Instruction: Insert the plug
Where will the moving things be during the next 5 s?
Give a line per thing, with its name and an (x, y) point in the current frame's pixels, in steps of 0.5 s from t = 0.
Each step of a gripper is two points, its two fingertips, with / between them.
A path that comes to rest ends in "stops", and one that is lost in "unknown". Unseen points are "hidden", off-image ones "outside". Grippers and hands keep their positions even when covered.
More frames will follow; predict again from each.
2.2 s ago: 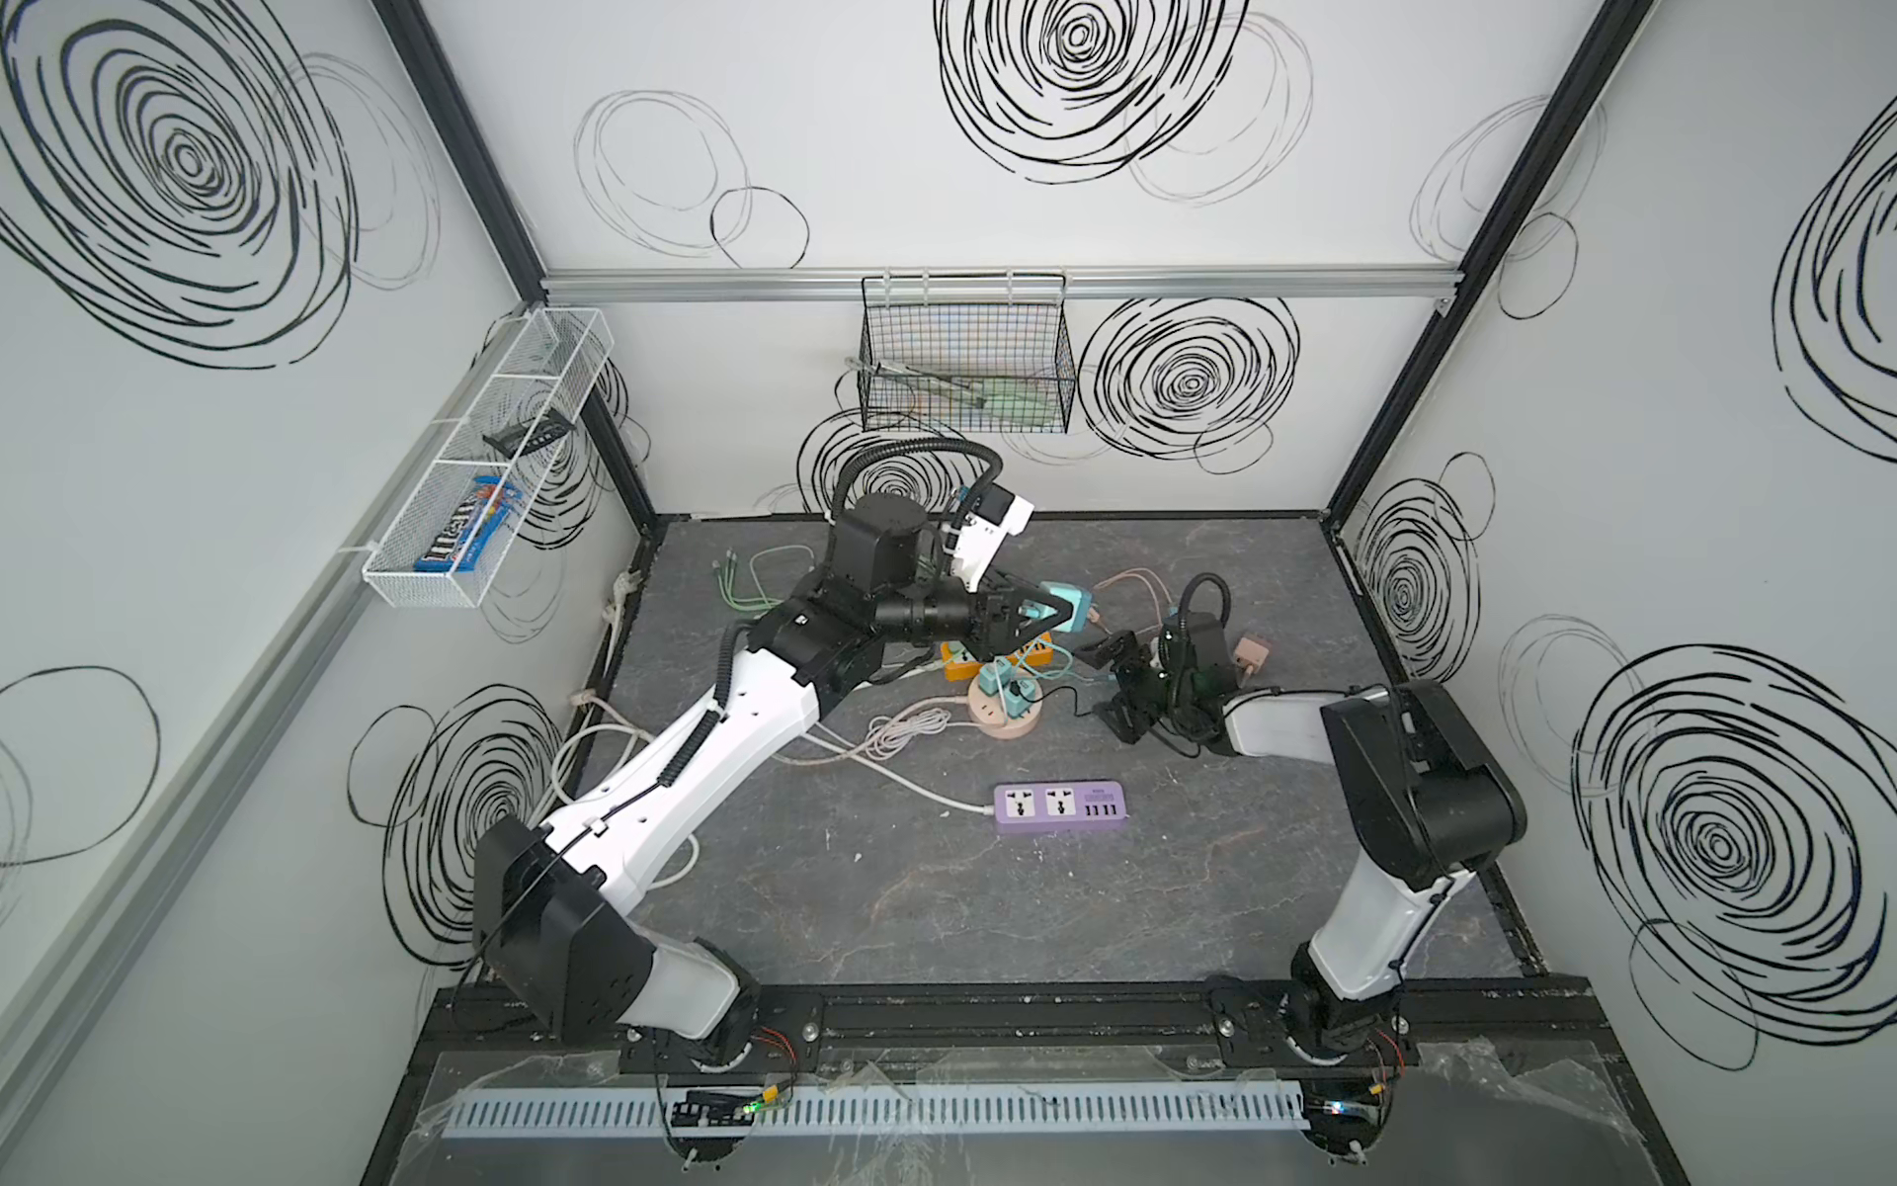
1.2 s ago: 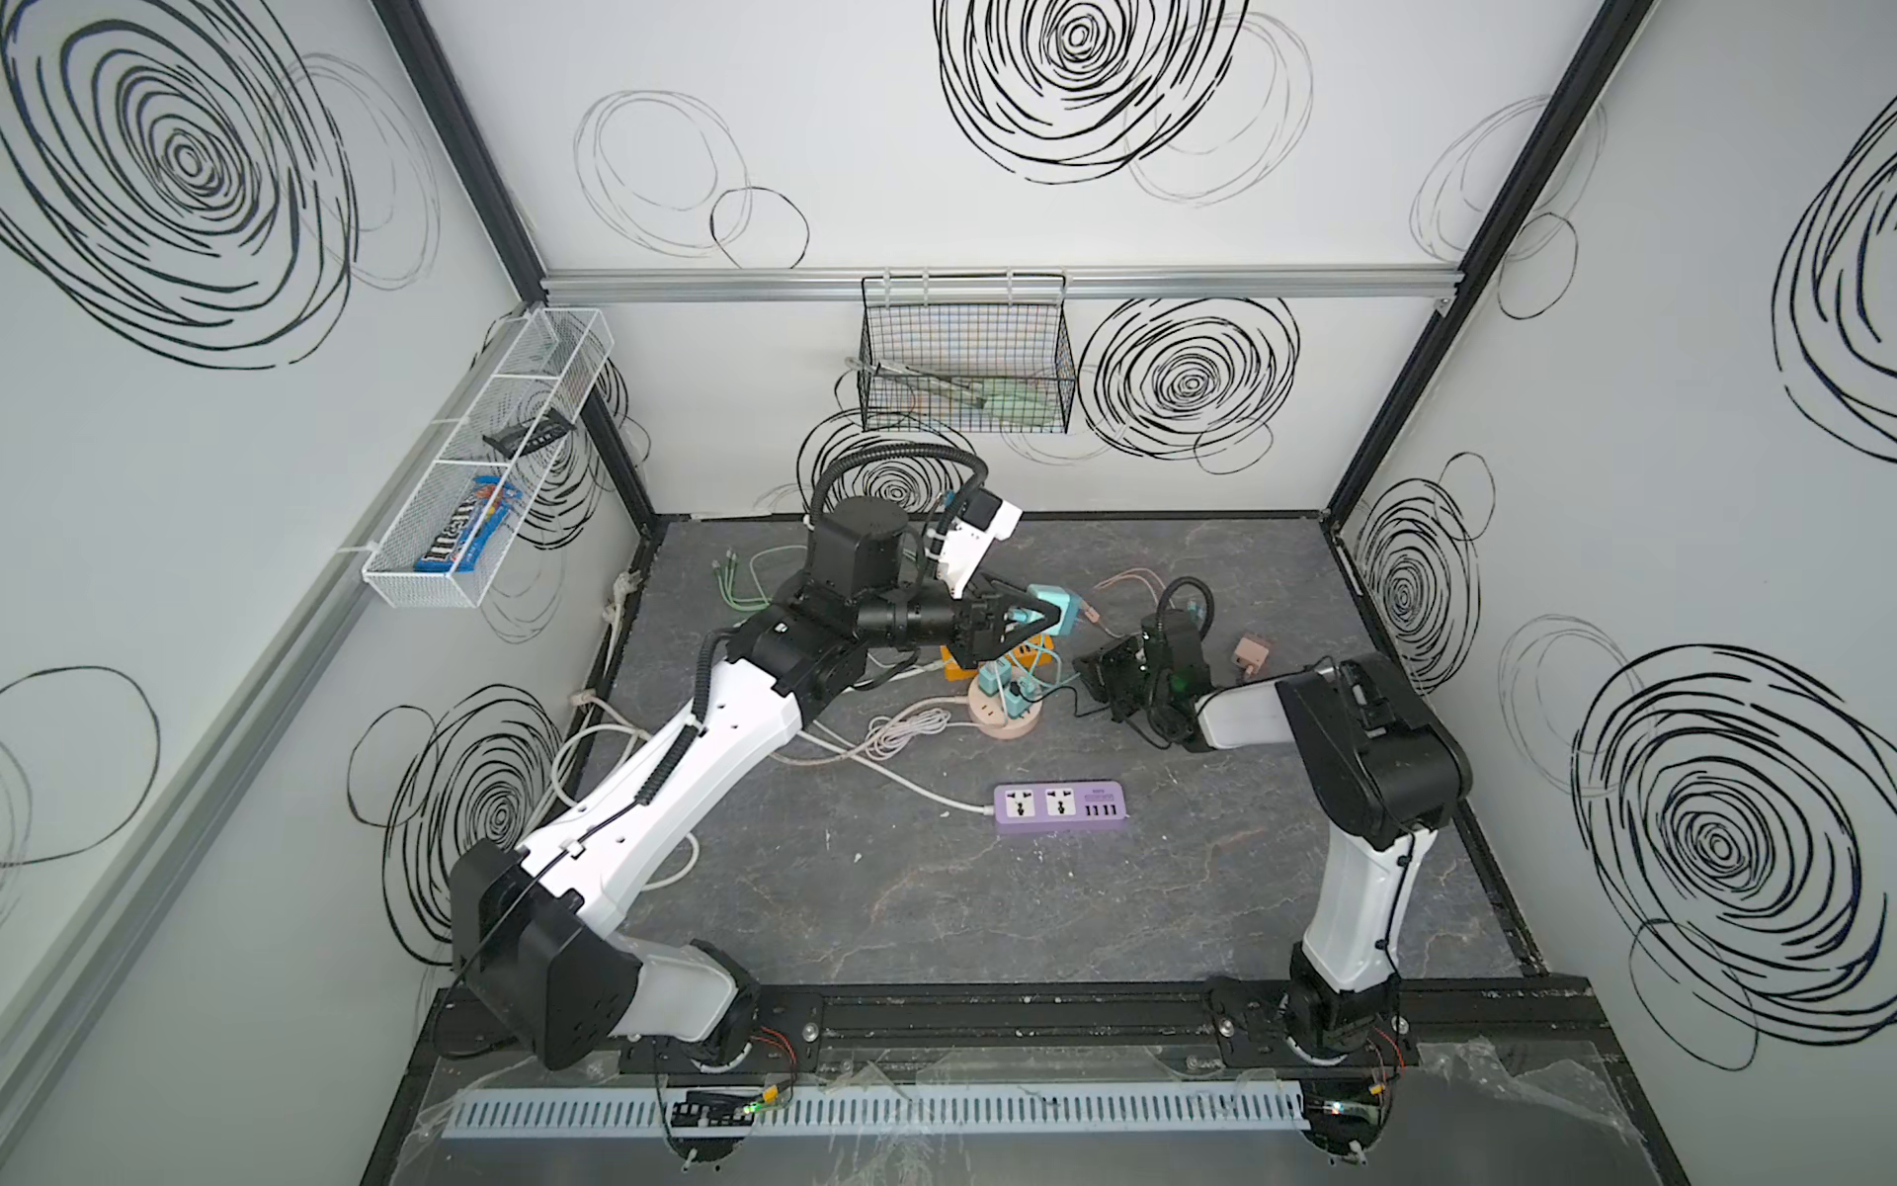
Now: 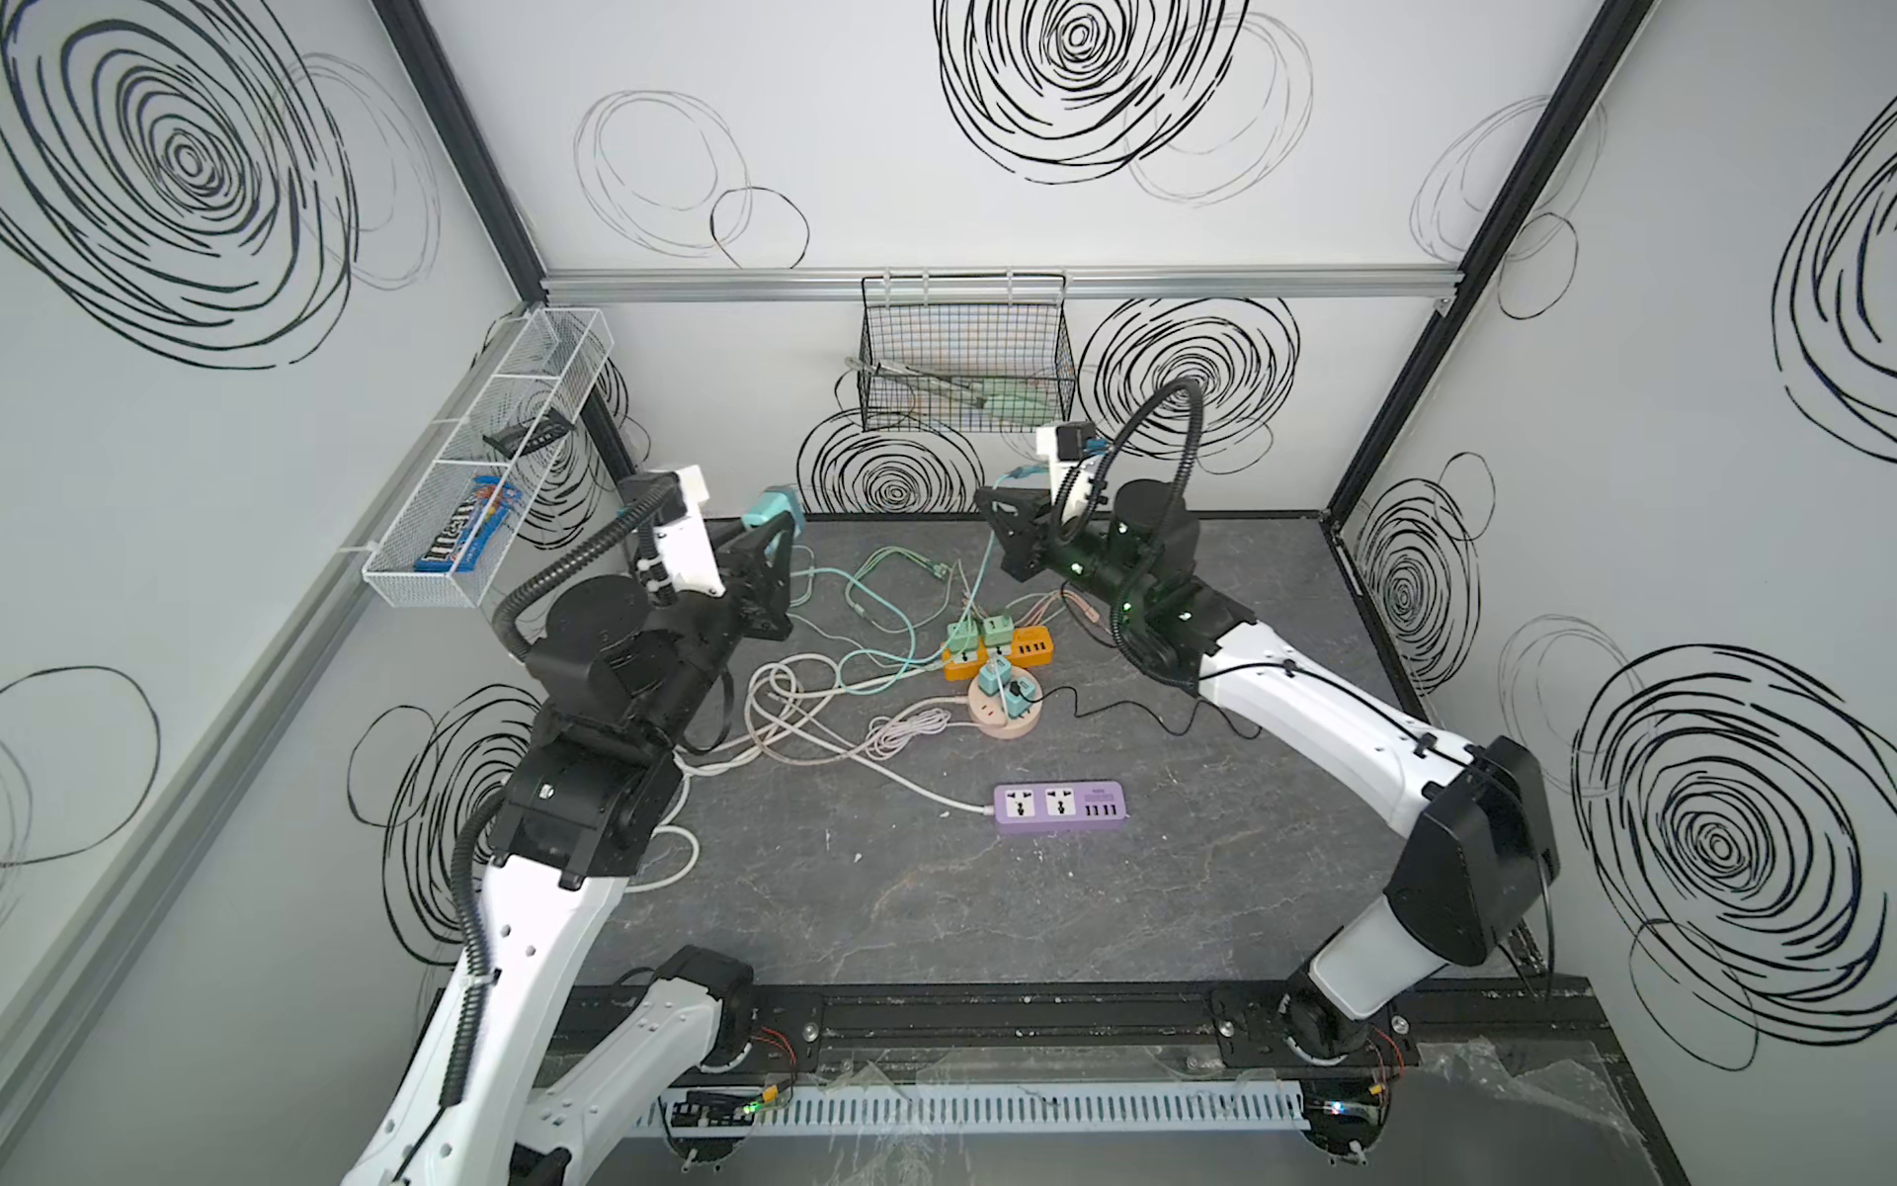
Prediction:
left gripper: (788, 516)/(762, 528) (729, 569)/(707, 580) (703, 616)/(685, 629) (827, 654)/(804, 674) (975, 712)/(948, 735) (1031, 768)/(990, 786) (1037, 773)/(994, 787) (1042, 778)/(998, 788) (1042, 785)/(999, 792) (1039, 794)/(998, 799) (1036, 799)/(995, 802)
right gripper: (978, 495)/(993, 531) (869, 597)/(894, 628) (828, 663)/(860, 692) (1013, 611)/(1034, 655) (1129, 605)/(1138, 661) (1171, 608)/(1174, 664) (1167, 613)/(1173, 671) stops

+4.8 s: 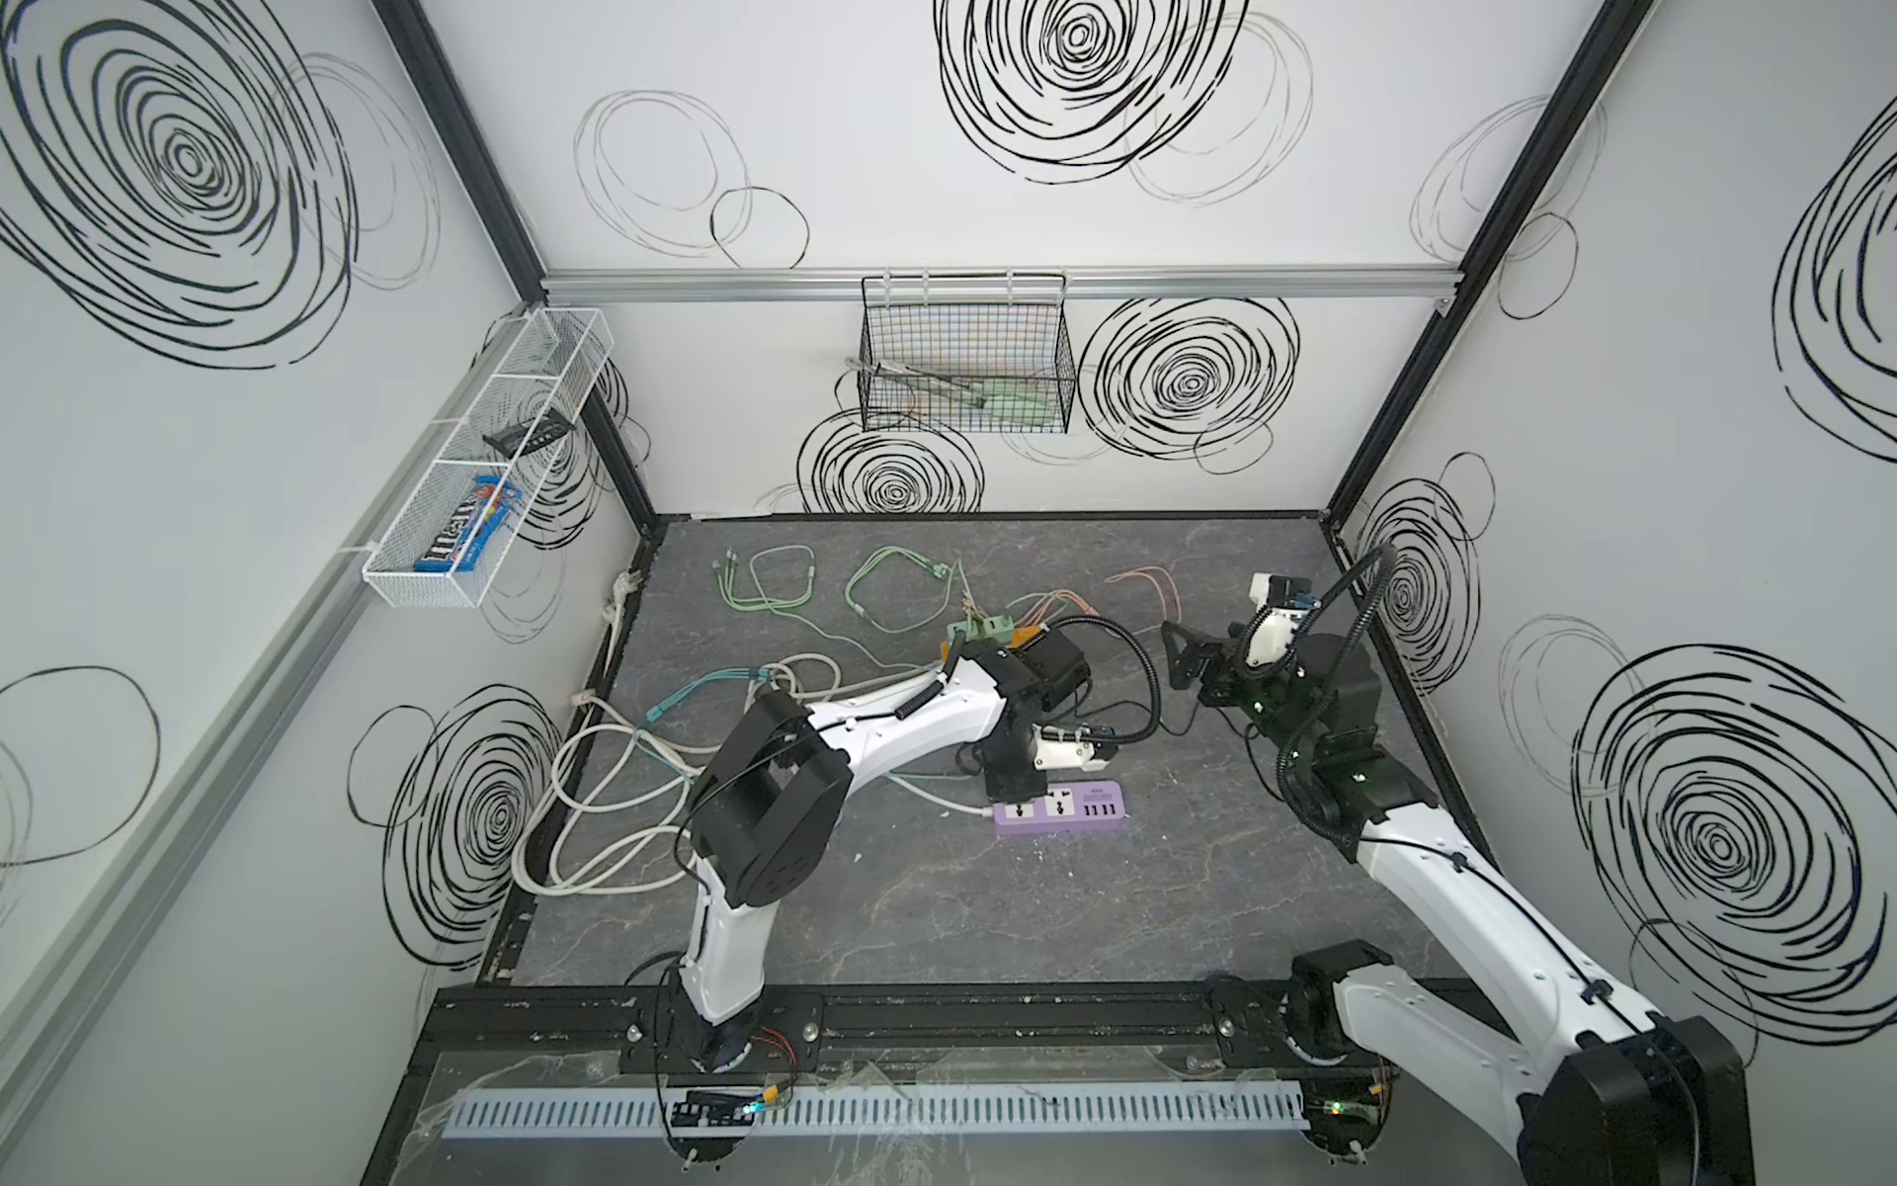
pink plug adapter: hidden hidden hidden hidden hidden hidden hidden hidden (1254, 655) (1262, 676) (1250, 717)
left gripper: (1037, 798)/(996, 801) (1034, 801)/(993, 804) (1034, 801)/(993, 806) (1039, 785)/(997, 797) (1042, 737)/(1000, 767) (1005, 669)/(979, 724) (982, 653)/(967, 716) stops
right gripper: (1165, 623)/(1171, 682) (1165, 626)/(1171, 682) (1166, 624)/(1172, 681) (1173, 625)/(1176, 676) (1186, 629)/(1183, 671) (1200, 629)/(1197, 672) (1210, 616)/(1204, 654) (1199, 597)/(1192, 634) (1189, 578)/(1180, 614) (1212, 596)/(1206, 635) (1218, 650)/(1209, 689)

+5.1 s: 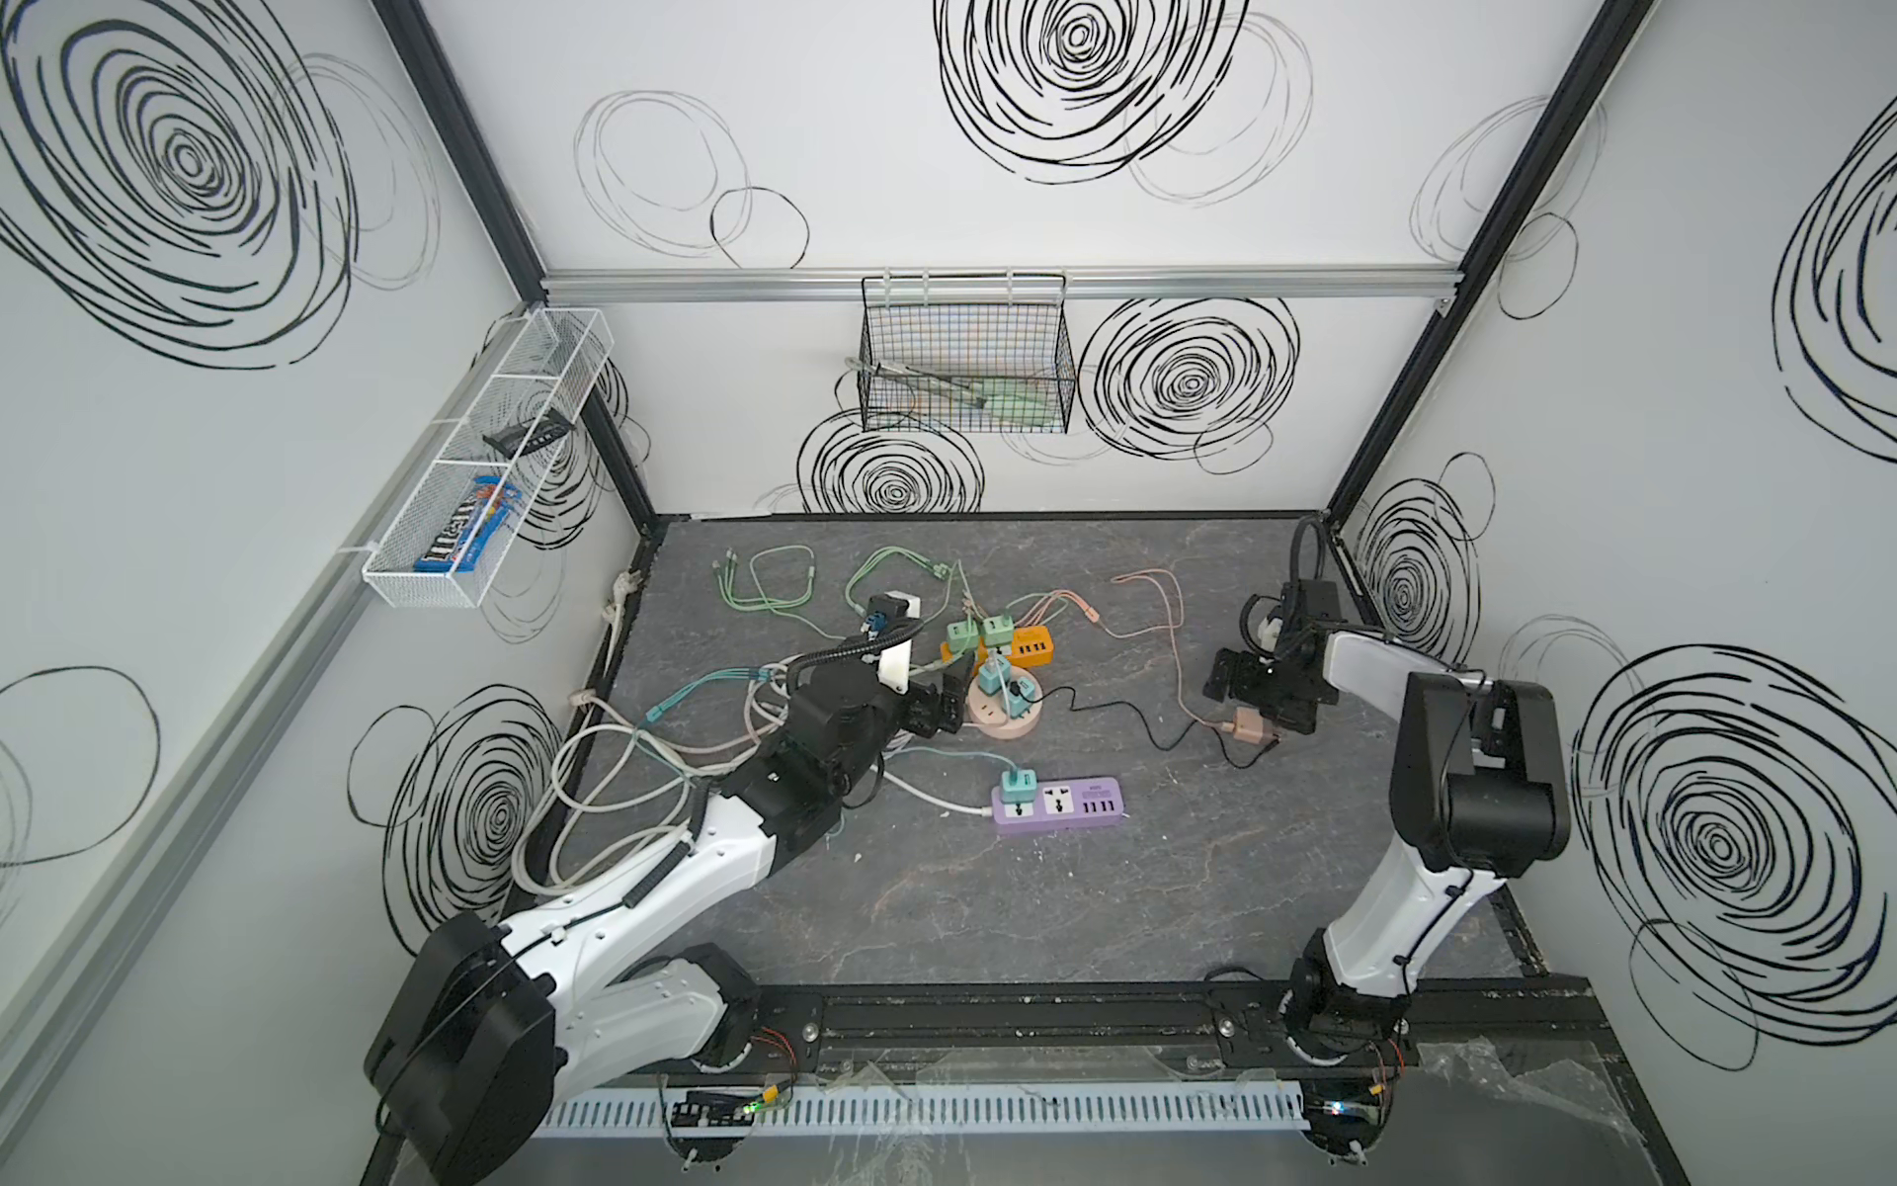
pink plug adapter: (1248, 723) (1189, 738) (1197, 742) (1207, 746) (1240, 754) (1229, 757) (1224, 765) hidden (1197, 670) (1171, 661) (1146, 670)
left gripper: (972, 661)/(957, 726) (972, 661)/(957, 726) (970, 661)/(956, 724) (967, 661)/(955, 721) (967, 661)/(955, 720) (969, 661)/(957, 720) (970, 661)/(958, 720) (976, 654)/(964, 715) (1003, 619)/(988, 673) (1118, 651)/(1081, 700) (1148, 658)/(1115, 703)
right gripper: (1218, 658)/(1209, 697) (1162, 670)/(1153, 712) (1169, 700)/(1188, 727) (1178, 733)/(1226, 743) (1221, 728)/(1275, 757) (1201, 739)/(1259, 764) (1207, 760)/(1253, 776) (1211, 742)/(1246, 761) (1179, 677)/(1212, 690) (1150, 668)/(1186, 677) (1131, 681)/(1161, 682)

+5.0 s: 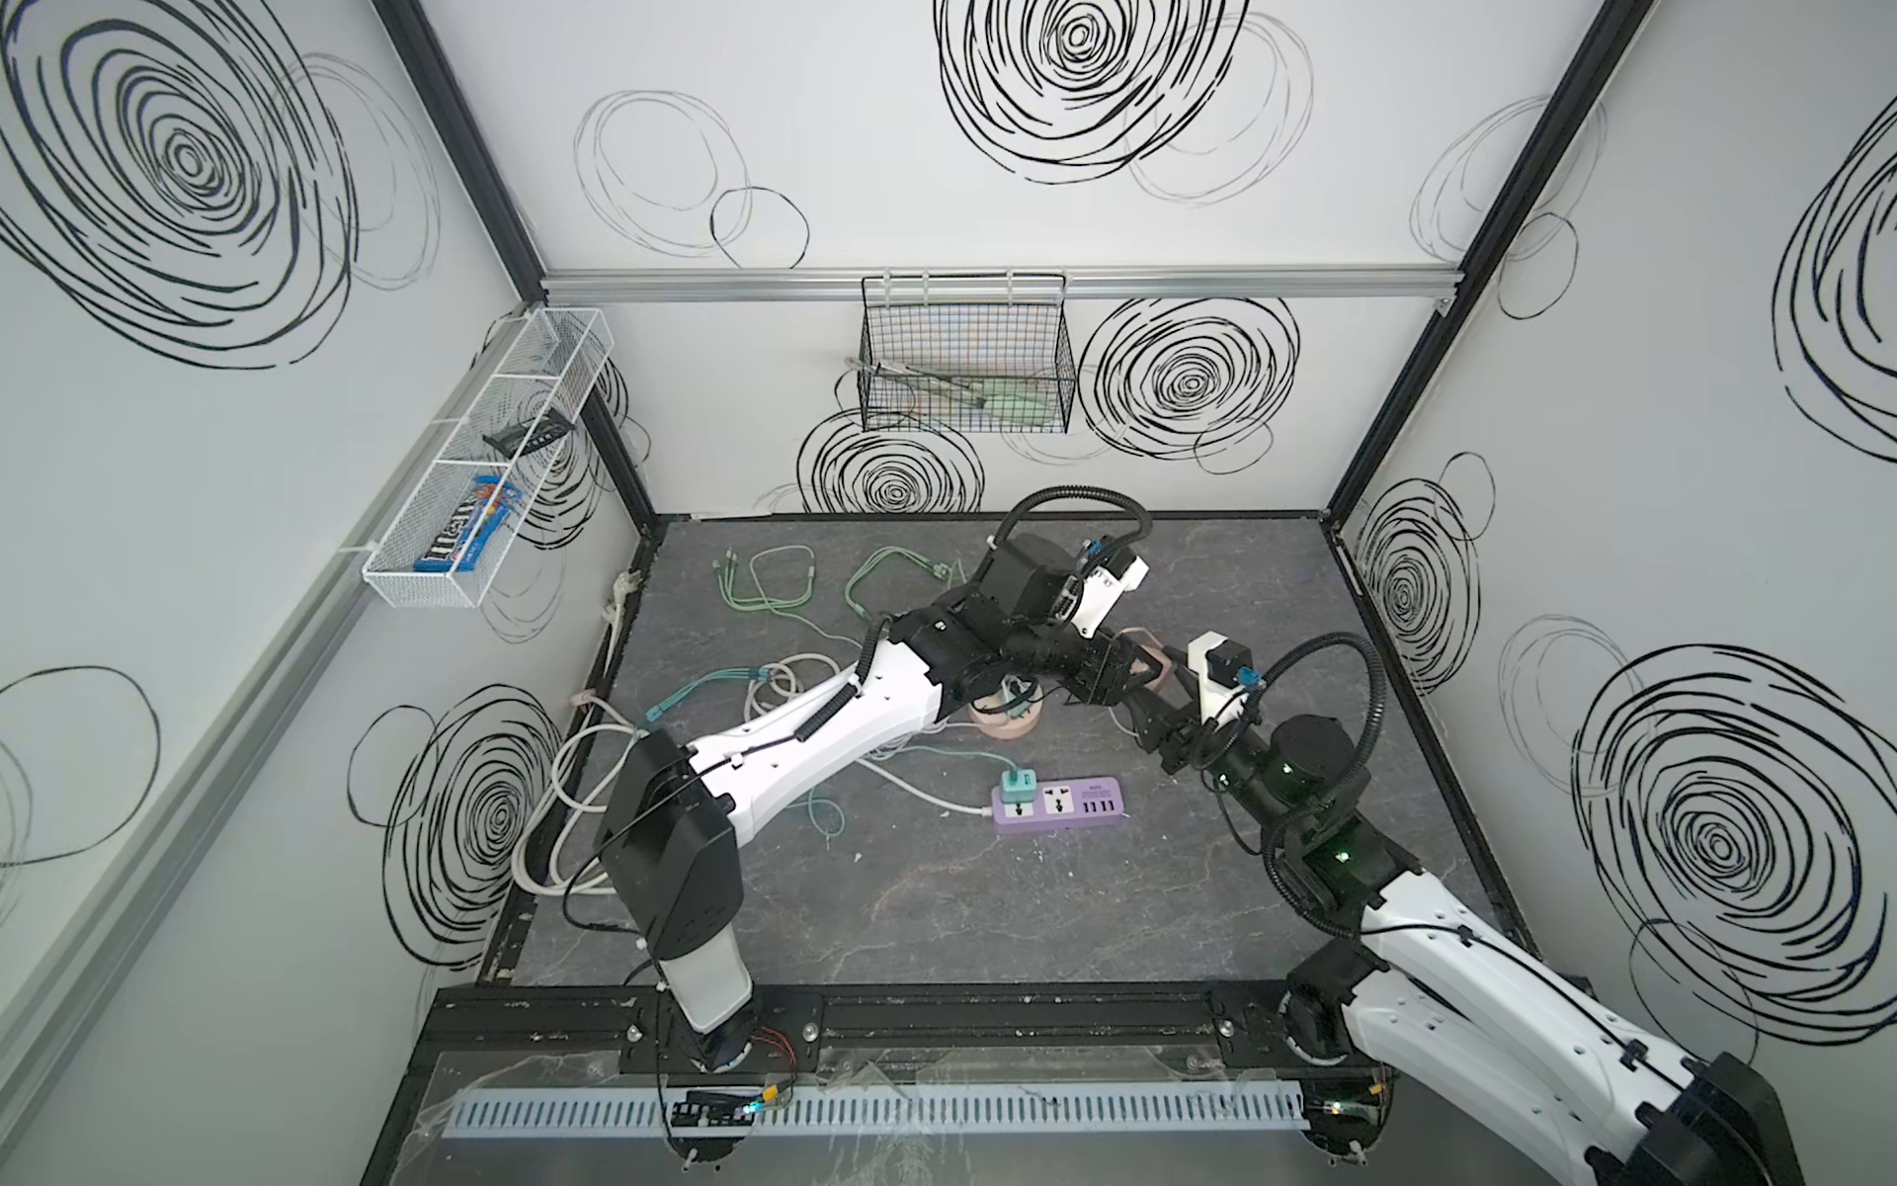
pink plug adapter: (1144, 670) (1147, 685) (1103, 706) (1100, 713) (1106, 713) (1108, 705) (1105, 704) stops
left gripper: (1150, 658)/(1118, 703) (1150, 667)/(1114, 706) (1094, 697)/(1049, 720) (1098, 711)/(1049, 726) (1098, 719)/(1048, 733) (1090, 715)/(1043, 735) (1087, 715)/(1038, 737) (1082, 709)/(1042, 735) (1084, 706)/(1055, 729) (1099, 720)/(1064, 738) (1084, 715)/(1053, 733)
right gripper: (1129, 682)/(1159, 682) (1118, 700)/(1150, 712) (1088, 718)/(1120, 712) (1079, 733)/(1115, 717) (1080, 739)/(1119, 712) (1085, 732)/(1123, 699) (1084, 729)/(1122, 697) (1081, 732)/(1119, 698) stops

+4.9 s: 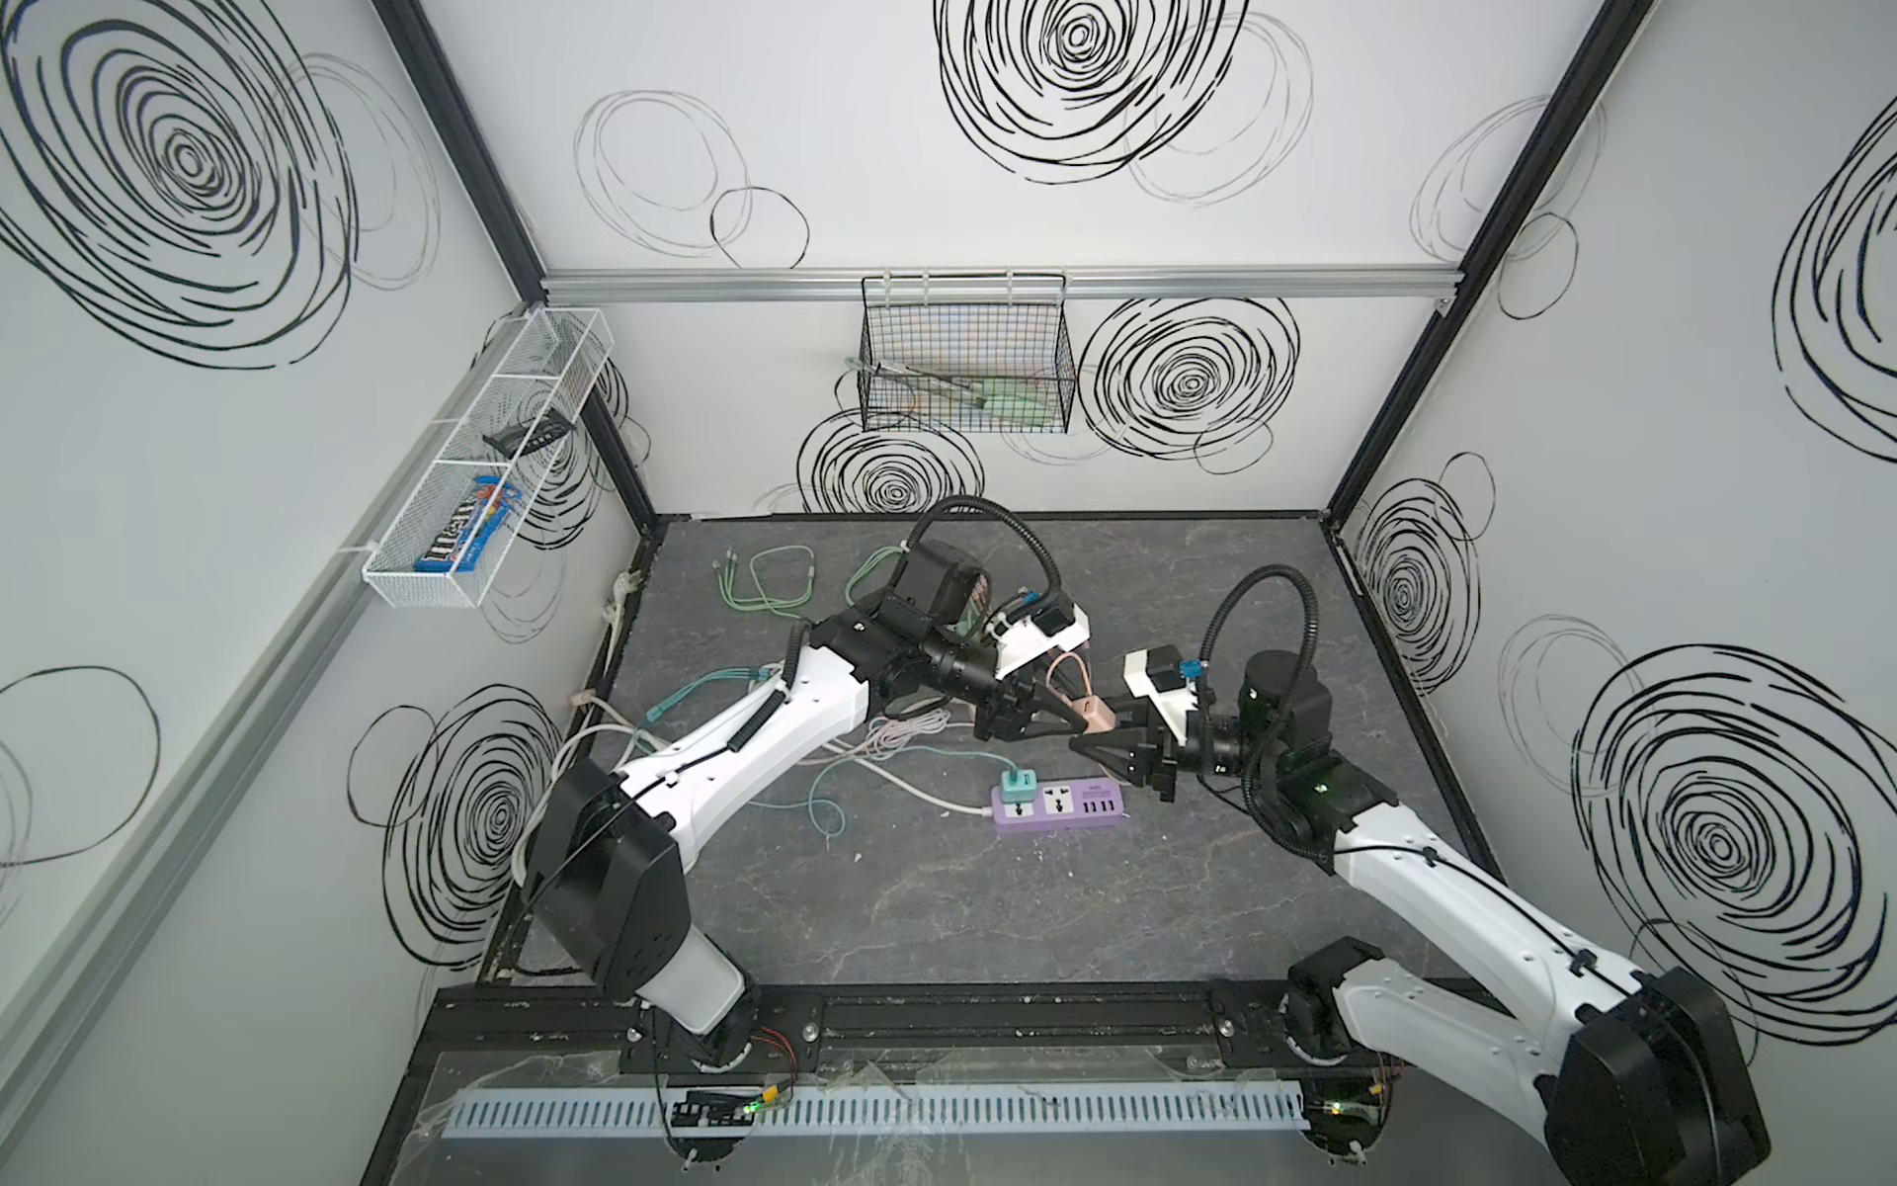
pink plug adapter: (1094, 715) (1086, 701) (1079, 688) (1079, 691) (1073, 694) (1085, 697) (1109, 682) (1133, 671) (1147, 664) hidden hidden
left gripper: (1085, 718)/(1052, 735) (1080, 704)/(1054, 722) (1076, 691)/(1055, 709) (1076, 694)/(1055, 712) (1070, 697)/(1049, 715) (1088, 703)/(1061, 720) (1115, 688)/(1088, 707) (1137, 679)/(1110, 701) (1146, 671)/(1119, 695) (1136, 668)/(1108, 691) (1126, 664)/(1097, 687)
right gripper: (1070, 744)/(1109, 706) (1079, 729)/(1120, 691) (1088, 715)/(1132, 676) (1126, 720)/(1141, 768) (1165, 723)/(1165, 771) (1257, 635)/(1233, 691) (1310, 503)/(1282, 562) (1310, 511)/(1289, 568) (1301, 540)/(1288, 594) (1280, 602)/(1276, 647) (1258, 663)/(1264, 700)

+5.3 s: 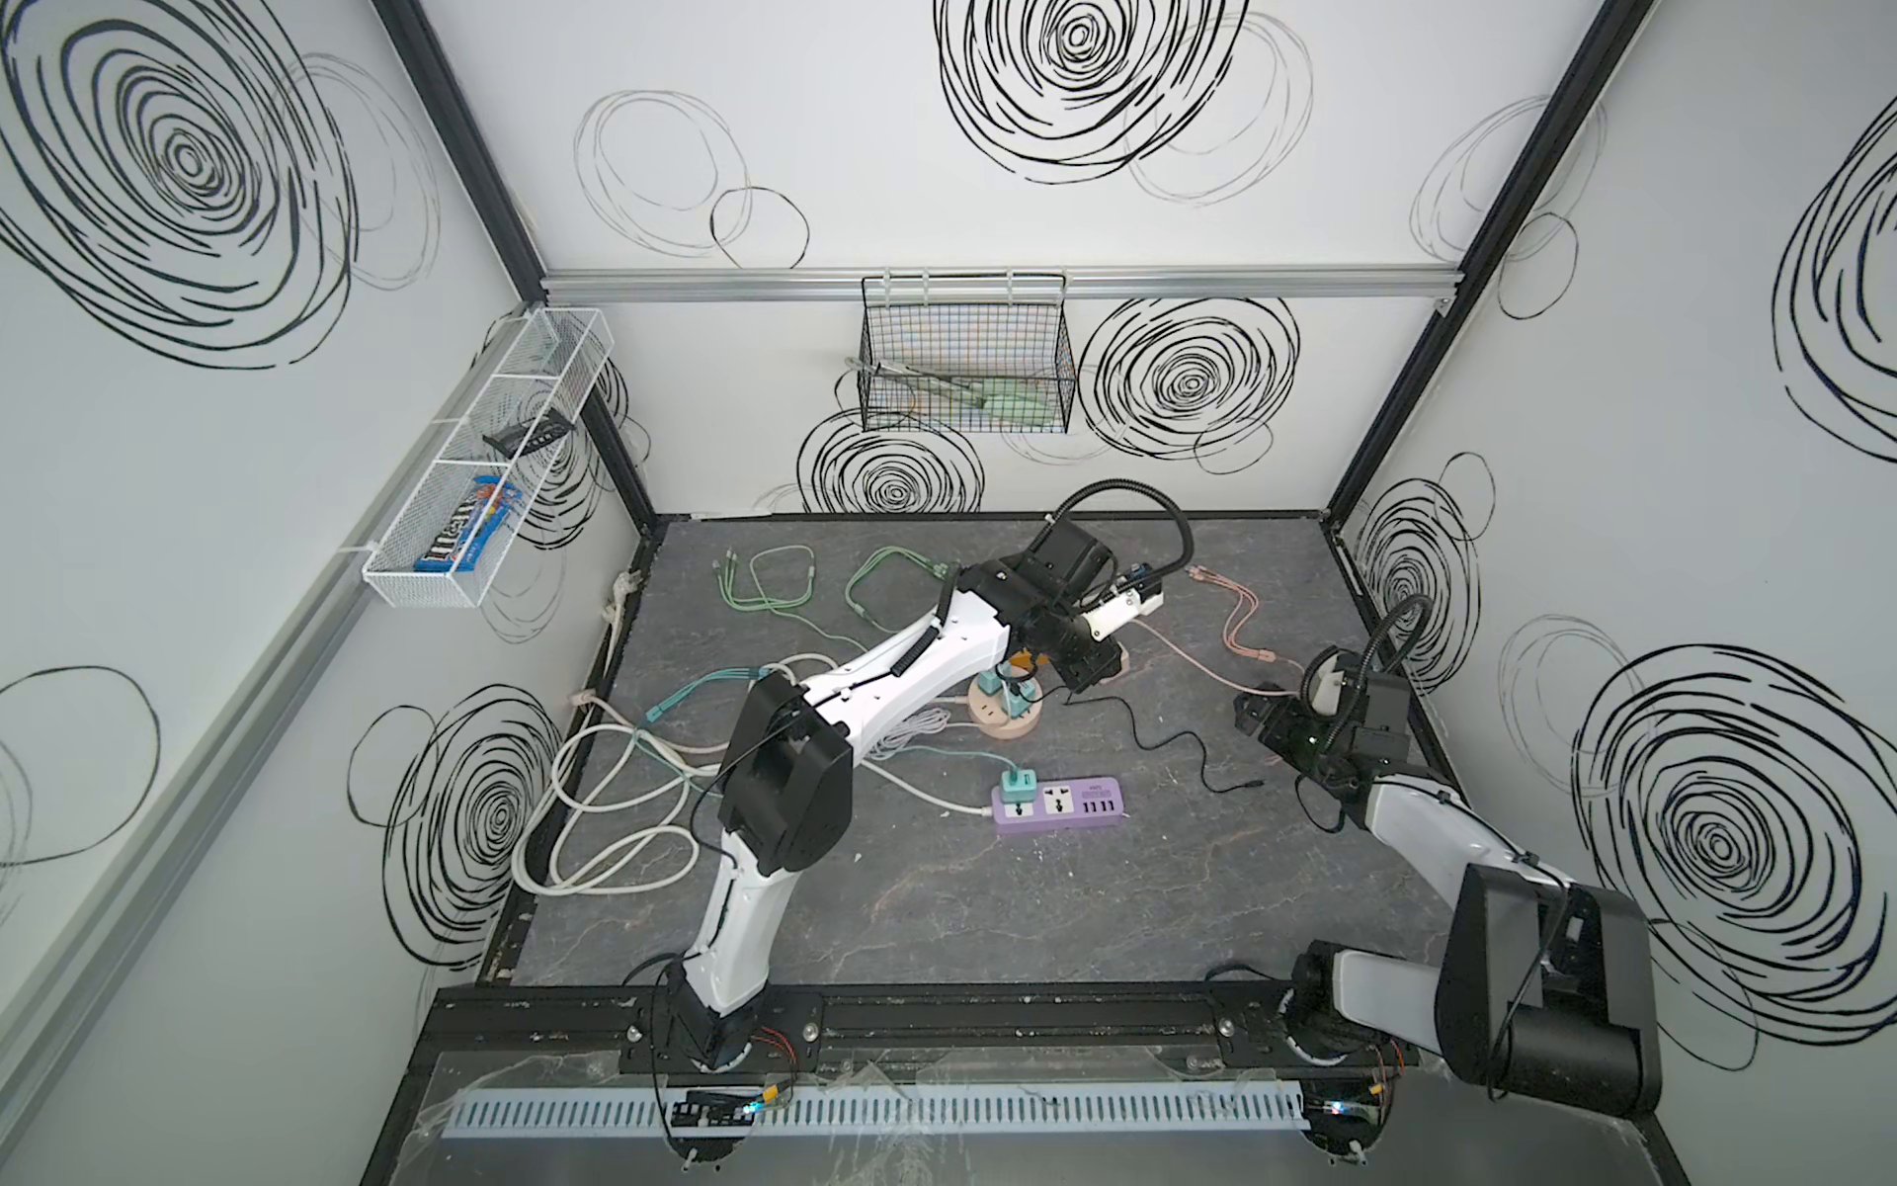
left gripper: (1120, 661)/(1091, 685) (1091, 594)/(1068, 618) (1082, 607)/(1062, 631) (1084, 618)/(1063, 644) (1076, 628)/(1055, 653) (1060, 666)/(1037, 690) (1081, 740)/(1047, 759) (1080, 774)/(1042, 789) stops
right gripper: (1245, 700)/(1257, 732) (1210, 673)/(1222, 718) (1249, 665)/(1237, 700) (1258, 644)/(1244, 677) (1259, 633)/(1247, 664) (1336, 534)/(1319, 568) (1353, 511)/(1339, 549) (1346, 520)/(1334, 557) (1341, 525)/(1330, 560) stops

